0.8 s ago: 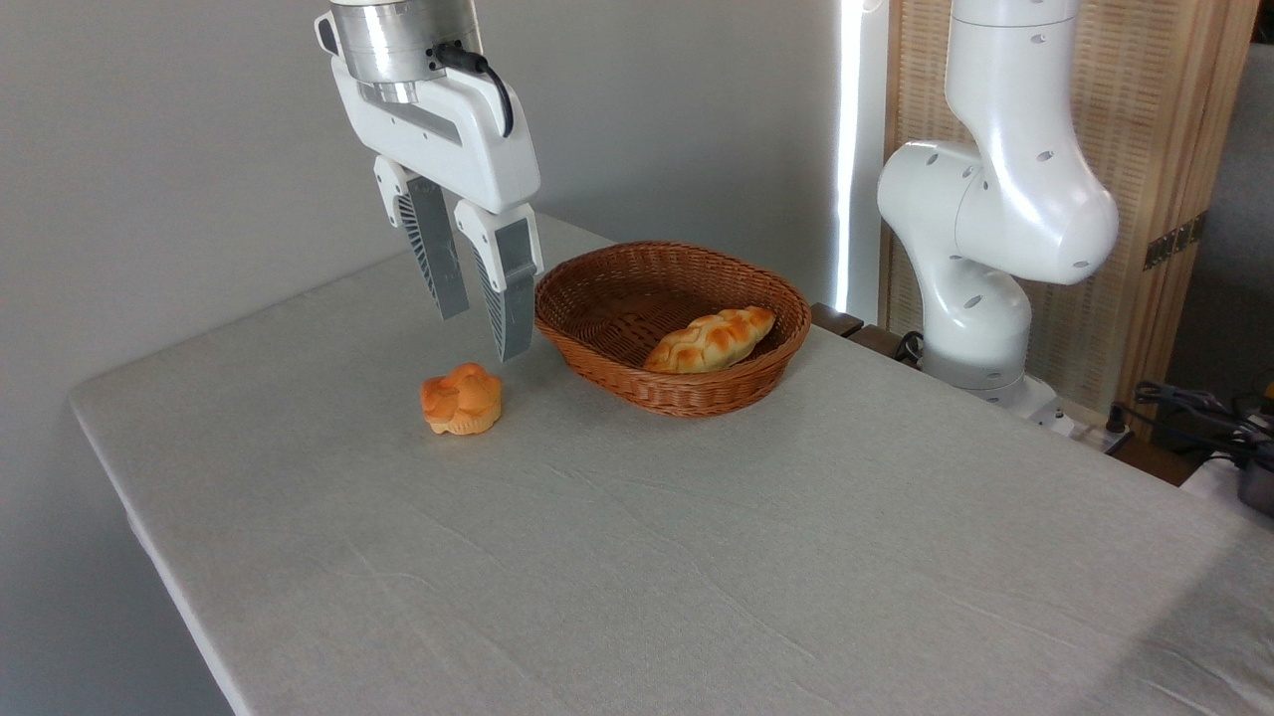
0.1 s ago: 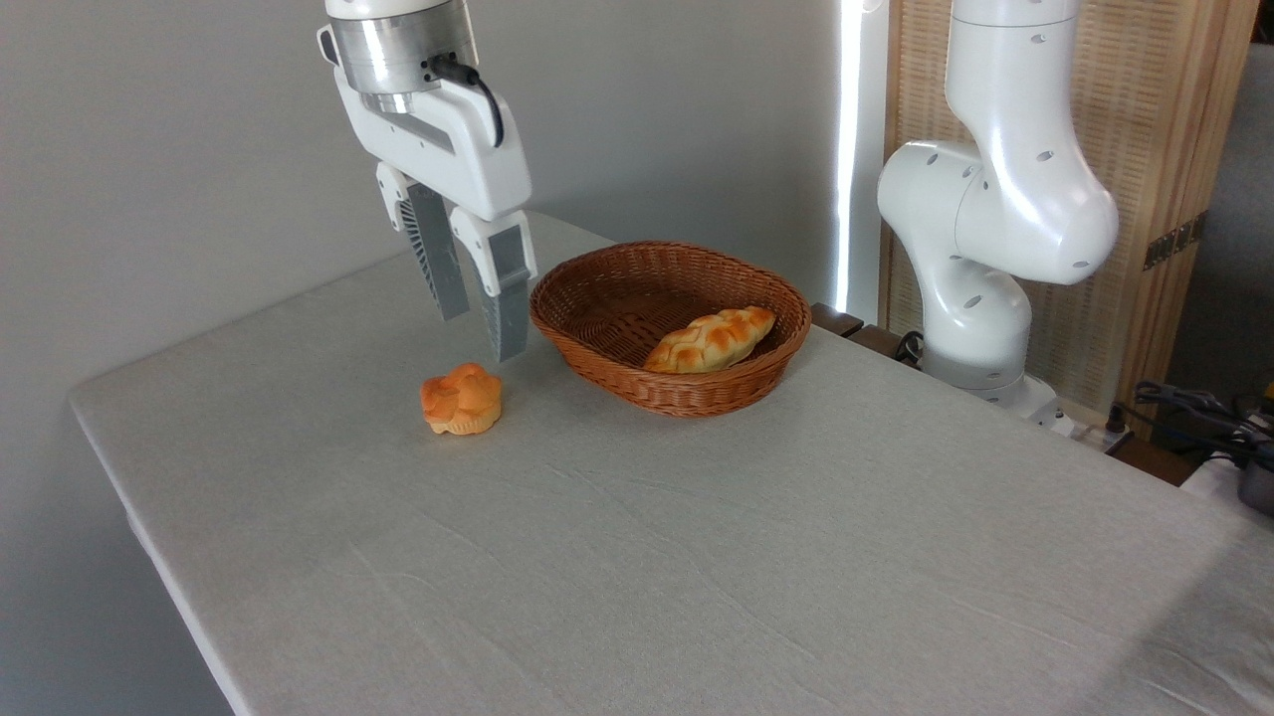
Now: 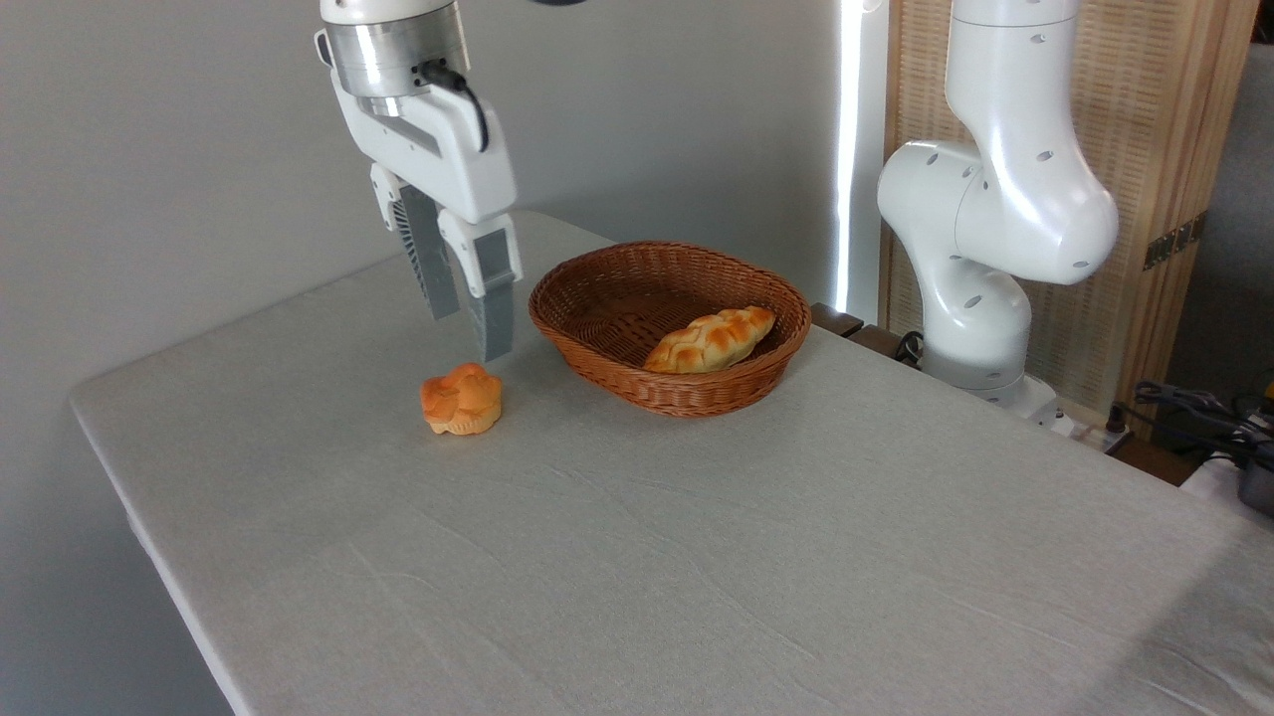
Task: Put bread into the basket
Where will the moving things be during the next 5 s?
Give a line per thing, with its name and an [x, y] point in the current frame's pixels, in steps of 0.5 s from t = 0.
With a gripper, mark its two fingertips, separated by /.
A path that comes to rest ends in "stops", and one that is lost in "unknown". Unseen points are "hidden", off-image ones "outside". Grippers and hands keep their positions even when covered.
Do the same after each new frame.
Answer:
round orange bread roll: [462, 400] [462, 400] [462, 400] [460, 401] [459, 401] [453, 398] [511, 306] [597, 244] [637, 298] [647, 318] [649, 320]
robot gripper: [446, 314]/[498, 356] [446, 337]/[495, 377] [446, 358]/[492, 394] [447, 370]/[483, 398] [447, 382]/[473, 401] [443, 386]/[460, 398] [499, 292]/[515, 302] [587, 232]/[599, 241] [628, 270]/[638, 285] [593, 251]/[609, 275] [483, 256]/[528, 296]

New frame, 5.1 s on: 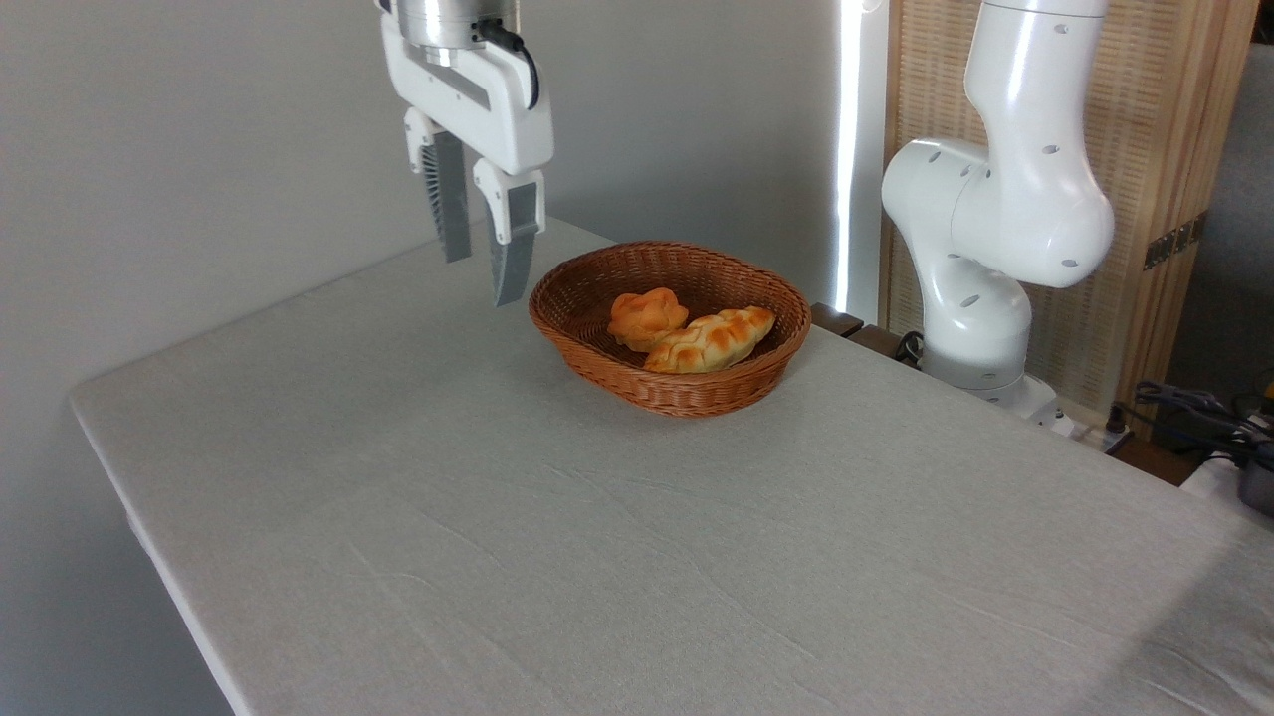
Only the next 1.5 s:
robot gripper: [458, 259]/[510, 302] [439, 283]/[500, 325] [432, 297]/[496, 339] [432, 304]/[498, 346]

